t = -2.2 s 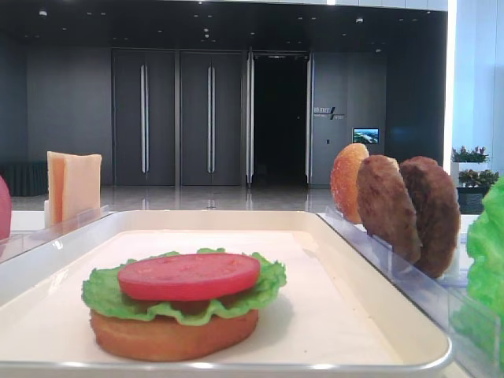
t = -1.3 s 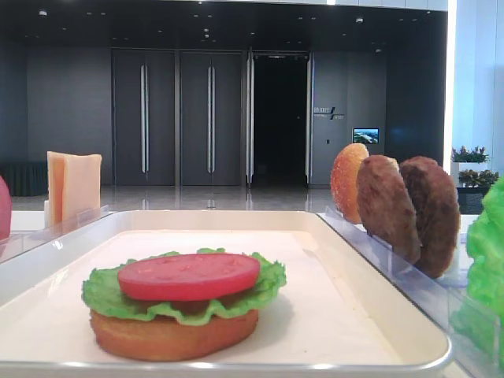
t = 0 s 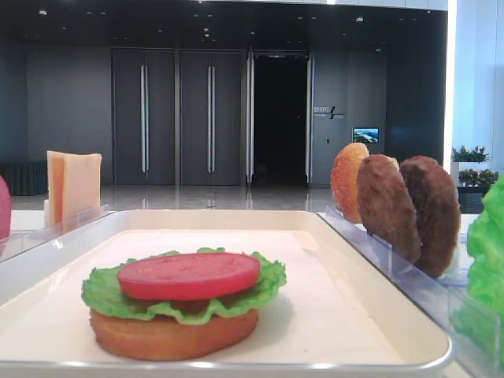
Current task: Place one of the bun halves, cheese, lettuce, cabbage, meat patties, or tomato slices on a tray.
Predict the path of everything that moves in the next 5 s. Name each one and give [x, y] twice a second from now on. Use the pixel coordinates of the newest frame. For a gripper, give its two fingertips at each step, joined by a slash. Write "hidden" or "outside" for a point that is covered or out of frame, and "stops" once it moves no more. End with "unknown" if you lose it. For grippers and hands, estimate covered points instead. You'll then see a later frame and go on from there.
brown meat patty: [388, 209] [388, 209] [388, 209] [388, 209] [388, 209] [388, 209] [388, 209] [388, 209] [392, 210] [399, 210] [398, 139]
black robot gripper: outside [498, 30]/[502, 43] [387, 46]/[462, 58] [356, 91]/[428, 105] [345, 124]/[413, 134] [344, 132]/[410, 141] [341, 135]/[407, 144] [340, 164]/[406, 173] [355, 187]/[407, 193] [384, 189]/[409, 188] [384, 114]/[412, 115]

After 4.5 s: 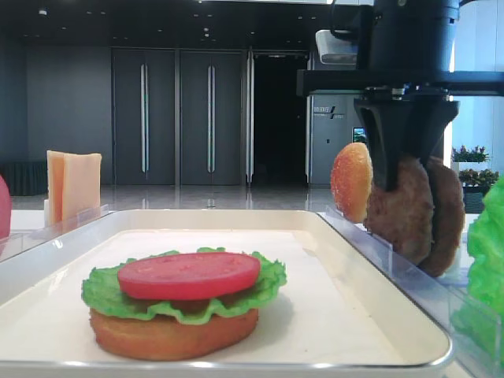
brown meat patty: [399, 210] [397, 136] [375, 78] [287, 76] [227, 123] [166, 171] [157, 189] [176, 192] [173, 211] [179, 215] [193, 231]
black robot gripper: [385, 189]/[409, 187] [384, 111]/[412, 112] [365, 50]/[396, 54] [287, 42]/[322, 54] [232, 87]/[264, 105] [177, 133]/[206, 155] [169, 152]/[196, 175] [187, 158]/[218, 176] [187, 177]/[218, 195] [184, 176]/[225, 206] [167, 168]/[254, 233]

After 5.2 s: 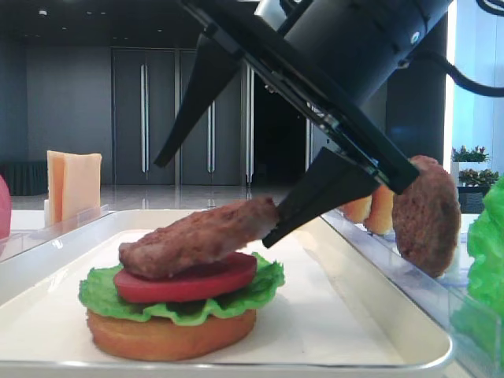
brown meat patty: [199, 238] [202, 250] [203, 254] stops
black robot gripper: [159, 164]/[267, 243] [180, 134]/[286, 200] [220, 86]/[323, 133] [253, 31]/[352, 69] [317, 32]/[404, 58] [472, 60]/[502, 79] outside outside outside outside outside

